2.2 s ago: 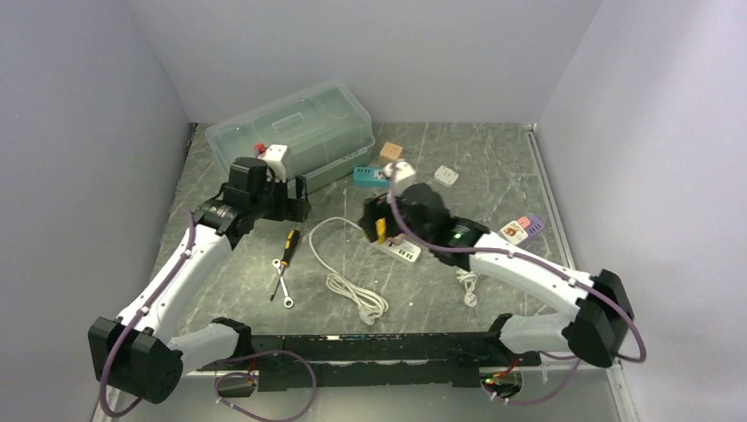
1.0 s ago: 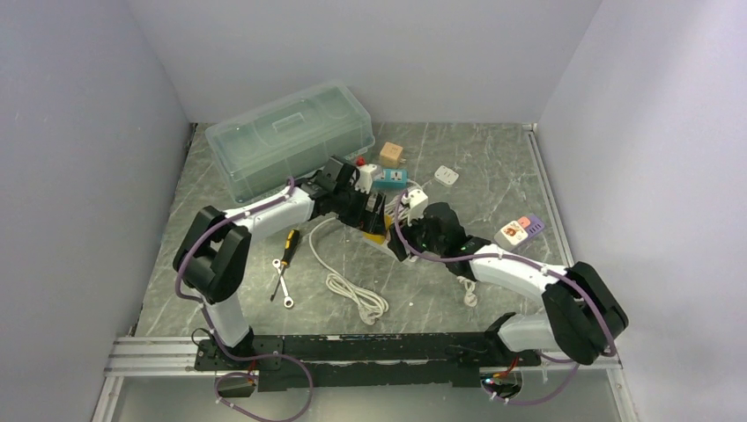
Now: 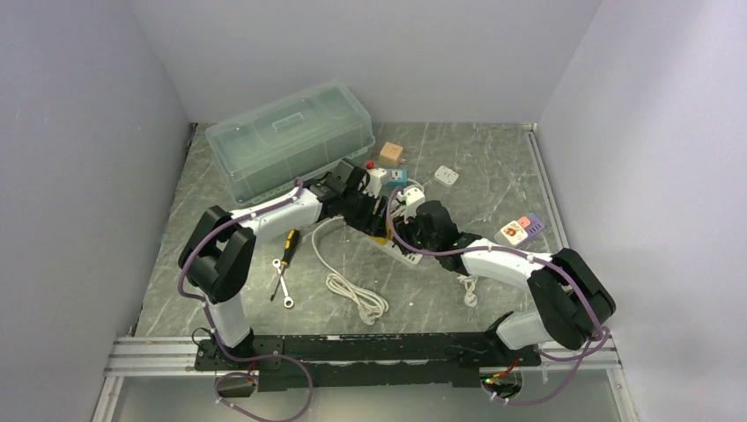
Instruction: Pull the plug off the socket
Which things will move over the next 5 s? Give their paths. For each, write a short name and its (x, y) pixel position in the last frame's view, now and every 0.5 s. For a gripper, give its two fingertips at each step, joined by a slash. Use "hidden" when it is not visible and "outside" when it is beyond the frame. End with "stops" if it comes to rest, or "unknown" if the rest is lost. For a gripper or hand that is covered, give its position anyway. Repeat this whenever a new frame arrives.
robot's left gripper: (370, 227)/(385, 235) (369, 227)/(385, 235) (371, 226)/(386, 235) (371, 226)/(386, 235) (373, 226)/(388, 235) (374, 226)/(389, 235) (374, 226)/(389, 234) (375, 226)/(390, 235) (374, 225)/(390, 235) (362, 214)/(385, 231) (345, 204)/(371, 218)
robot's right gripper: (395, 238)/(403, 233) (392, 242)/(401, 236) (395, 240)/(404, 235) (394, 241)/(403, 236) (398, 239)/(407, 235) (397, 241)/(406, 237) (399, 239)/(407, 235) (399, 237)/(408, 233) (419, 225)/(429, 222) (444, 191)/(453, 192) (427, 199)/(435, 201)

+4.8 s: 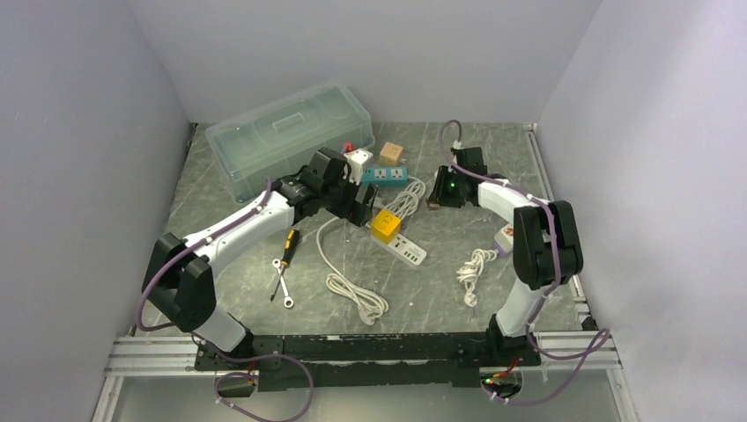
white power strip: (397, 242) (397, 242) (397, 242) (397, 242) (397, 242) (397, 242) (397, 244) (399, 250) (397, 253) (389, 256) (385, 258)
robot's left gripper: (345, 203)/(372, 217) (344, 206)/(371, 220) (343, 208)/(370, 221) (338, 207)/(365, 213) (335, 205)/(363, 211) (336, 205)/(364, 211) (337, 207)/(364, 212) (344, 223)/(370, 225) (348, 230)/(373, 228) (353, 231)/(374, 226) (363, 233)/(371, 230)
robot's right gripper: (430, 201)/(438, 202) (427, 197)/(439, 200) (430, 194)/(452, 201) (393, 210)/(419, 198) (379, 234)/(402, 216) (373, 234)/(395, 213) (376, 233)/(391, 219) (380, 234)/(397, 223) (380, 236)/(397, 225) (372, 239)/(389, 227) (370, 240)/(388, 229)

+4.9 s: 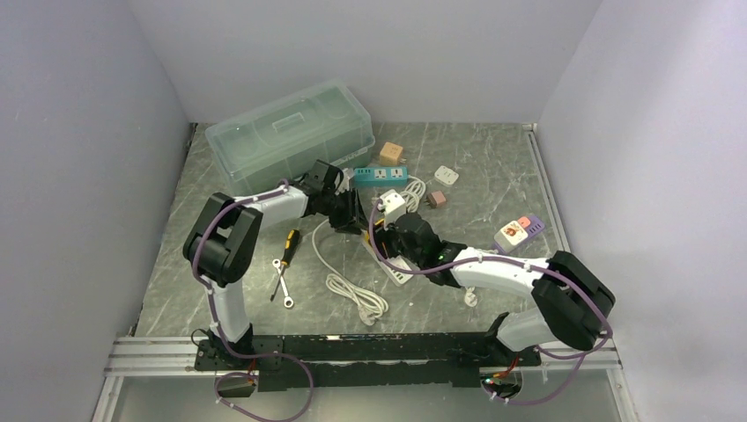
white power strip: (385, 258) (382, 259) (378, 261) (375, 262) (374, 263) stops
yellow cube adapter: (377, 234) (376, 235) (372, 235) (369, 238) (368, 240) (370, 241) hidden (365, 241) stops
robot's right gripper: (370, 240)/(387, 228) (368, 240)/(386, 230) (363, 240)/(382, 230) (359, 243)/(378, 233) (360, 241)/(379, 233) (364, 239)/(382, 233) (357, 243)/(376, 235) stops

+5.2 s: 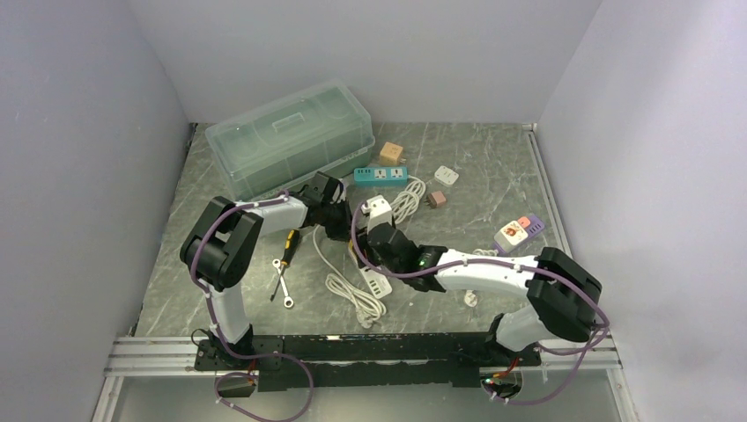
white power strip: (369, 267) (369, 267) (365, 263) (359, 251) (370, 223) (369, 231) stops
yellow cube adapter: (363, 244) hidden (389, 229) (441, 210) (432, 208) (436, 206) (455, 204) stops
purple power strip: (519, 234) (519, 234) (519, 234) (519, 234) (519, 234) (519, 234) (519, 234) hidden (519, 234) (507, 239) (470, 247)
bundled cord of white power strip: (353, 296) (353, 296) (351, 293) (347, 286) (332, 240) stops
knotted white cord of purple strip: (473, 275) (473, 275) (473, 275) (473, 275) (473, 275) (473, 275) (473, 275) (473, 275) (471, 276) (456, 281) (413, 290)
robot's left gripper: (360, 239)/(360, 239) (360, 239)/(360, 239) (357, 238)/(358, 238) (355, 216)/(355, 216) (376, 186)/(377, 186) (375, 198)/(393, 206) (364, 177)/(392, 191) (288, 190)/(320, 195) (273, 190)/(307, 195) stops
robot's right gripper: (355, 248)/(374, 238) (355, 246)/(375, 237) (369, 234)/(390, 226) (435, 202)/(456, 204) (424, 199)/(442, 202) (423, 195)/(447, 200) (439, 179)/(469, 186) (459, 224)/(489, 242) (465, 261)/(488, 277) (468, 268)/(471, 270) (417, 281)/(424, 286)

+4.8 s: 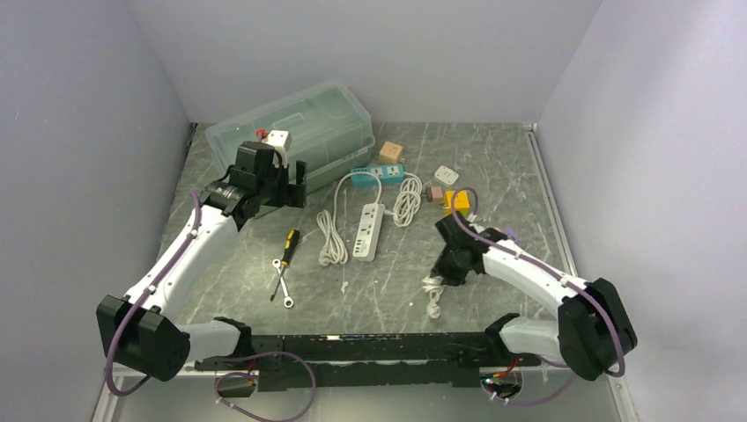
purple power strip: (491, 246) (421, 251) (402, 246) (398, 248) (398, 248) (398, 247) (397, 251) (393, 265) (382, 270) (387, 262) (391, 257)
white cube adapter with picture: hidden hidden hidden (385, 246) (385, 247) (385, 246) (386, 246) hidden (368, 263) (368, 257) (369, 252)
salmon-pink plug: hidden (421, 241) (398, 236) (396, 236) (397, 236) (398, 235) (397, 240) (393, 256) (382, 261) (383, 251) (384, 244)
knotted white cord of purple strip: (437, 288) (359, 296) (347, 296) (349, 292) (349, 291) (349, 291) (347, 293) (334, 304) (322, 314) (329, 312) (335, 310)
robot's left gripper: (271, 191)/(305, 194) (271, 193)/(305, 196) (272, 193)/(305, 195) (275, 194)/(308, 196) (347, 218)/(371, 235) (375, 233)/(392, 258) (379, 237)/(390, 253) (372, 255)/(380, 272) (359, 261)/(370, 277) (364, 251)/(377, 265) (365, 251)/(378, 263)
robot's right gripper: (435, 276)/(442, 280) (357, 284)/(365, 288) (327, 277)/(355, 287) (350, 248)/(384, 254) (435, 195)/(465, 205) (428, 199)/(456, 206) (429, 196)/(456, 202) (429, 211)/(456, 216) (415, 254)/(435, 266) (402, 251)/(419, 265) (399, 243)/(412, 257)

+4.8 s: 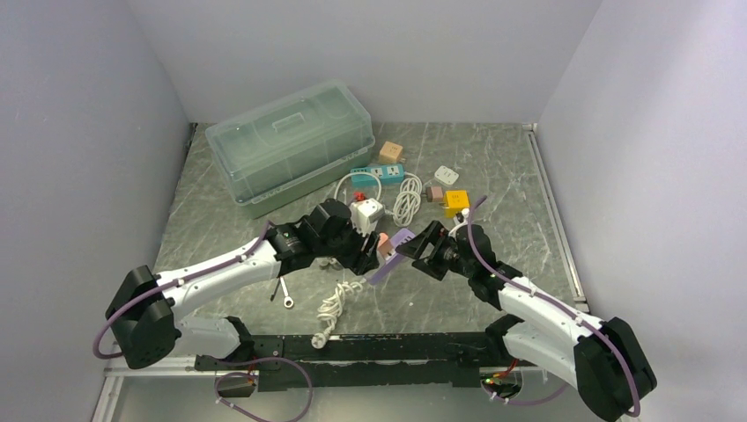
purple power strip: (391, 256) (393, 258) (397, 260) (402, 263) (414, 269) (425, 271) (426, 273) (426, 273) (424, 269) (418, 266) (412, 265)
white cube adapter with picture: (369, 252) (369, 252) (371, 255) (374, 246) (379, 198) (393, 216) (393, 228) (390, 231) (390, 231) hidden hidden
salmon-pink plug: (384, 244) (386, 245) (389, 248) (394, 252) (407, 257) (416, 260) (417, 261) (417, 261) (415, 258) (412, 256) (408, 257)
knotted white cord of purple strip: (335, 310) (337, 310) (340, 311) (345, 311) (356, 310) (365, 309) (366, 309) (366, 309) (366, 308) (364, 309) (360, 312)
robot's left gripper: (364, 251)/(378, 263) (367, 252)/(380, 265) (369, 252)/(382, 263) (371, 253)/(383, 263) (374, 191)/(389, 198) (394, 215)/(408, 224) (391, 217)/(406, 227) (381, 210)/(404, 224) (385, 219)/(402, 240) (392, 255)/(407, 270) (397, 260)/(405, 268)
robot's right gripper: (398, 247)/(413, 262) (401, 239)/(411, 250) (406, 241)/(411, 247) (411, 244)/(416, 250) (427, 251)/(433, 257) (439, 255)/(445, 261) (438, 255)/(444, 261) (438, 255)/(445, 261) (435, 250)/(442, 255) (427, 246)/(434, 249) (419, 246)/(426, 248)

